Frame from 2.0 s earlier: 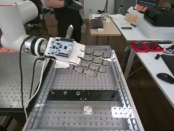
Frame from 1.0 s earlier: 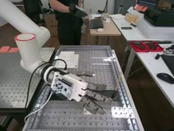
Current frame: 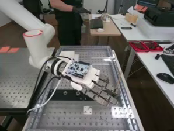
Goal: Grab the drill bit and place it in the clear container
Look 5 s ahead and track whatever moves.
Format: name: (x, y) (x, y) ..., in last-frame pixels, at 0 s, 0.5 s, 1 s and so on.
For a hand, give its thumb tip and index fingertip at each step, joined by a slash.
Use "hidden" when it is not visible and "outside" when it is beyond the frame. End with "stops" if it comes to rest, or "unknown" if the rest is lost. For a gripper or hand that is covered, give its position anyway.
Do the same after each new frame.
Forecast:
five-fingered robot hand: (100, 80)/(107, 83) (101, 81)/(108, 85) (100, 84)/(106, 88) (99, 85)/(106, 88) (99, 87)/(105, 90) (100, 89)/(105, 91) (100, 89)/(104, 91) stops
human hand in black glove on the left: (86, 11)/(91, 13) (86, 14)/(91, 15) (85, 16)/(90, 16) (85, 16)/(90, 16) (85, 17)/(90, 17) (85, 18)/(90, 18) stops

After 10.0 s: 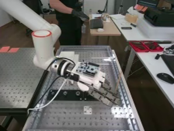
five-fingered robot hand: (97, 89)/(101, 91) (98, 90)/(101, 91) (98, 90)/(102, 92) (99, 91)/(102, 92) (99, 90)/(102, 92) (98, 90)/(101, 91) (99, 90)/(102, 91) (99, 91)/(102, 91) (100, 90)/(102, 91) (100, 89)/(102, 90) (101, 84)/(103, 85)
human hand in black glove on the left: (85, 19)/(89, 19) (86, 20)/(89, 19) (86, 20)/(90, 19) (86, 20)/(90, 20) (86, 20)/(90, 20) (86, 20)/(90, 20) (86, 20)/(90, 20) (87, 20)/(90, 19) (87, 19)/(91, 18) (87, 18)/(91, 17) (88, 16)/(92, 16)

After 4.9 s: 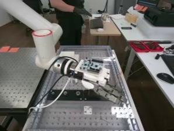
thin dark drill bit: hidden (100, 71) (94, 52) (95, 41) (96, 41) (98, 49) (99, 54) hidden hidden hidden hidden
five-fingered robot hand: (101, 87)/(104, 88) (100, 71)/(102, 72) (93, 49)/(96, 49) (93, 39)/(96, 39) (95, 39)/(98, 39) (97, 47)/(99, 47) (98, 52)/(101, 52) (98, 53)/(103, 53) (98, 45)/(109, 45) (95, 31)/(112, 30) (92, 24)/(114, 21)
human hand in black glove on the left: (88, 16)/(92, 16) outside outside outside (88, 2)/(92, 2) (89, 6)/(93, 6) (89, 8)/(93, 7) (88, 8)/(93, 7) outside outside outside

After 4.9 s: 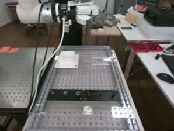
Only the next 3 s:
five-fingered robot hand: (92, 25)/(114, 22) (91, 21)/(115, 17) (91, 19)/(115, 14) (91, 18)/(115, 14) (91, 18)/(115, 13) (91, 18)/(115, 14) (89, 18)/(113, 14)

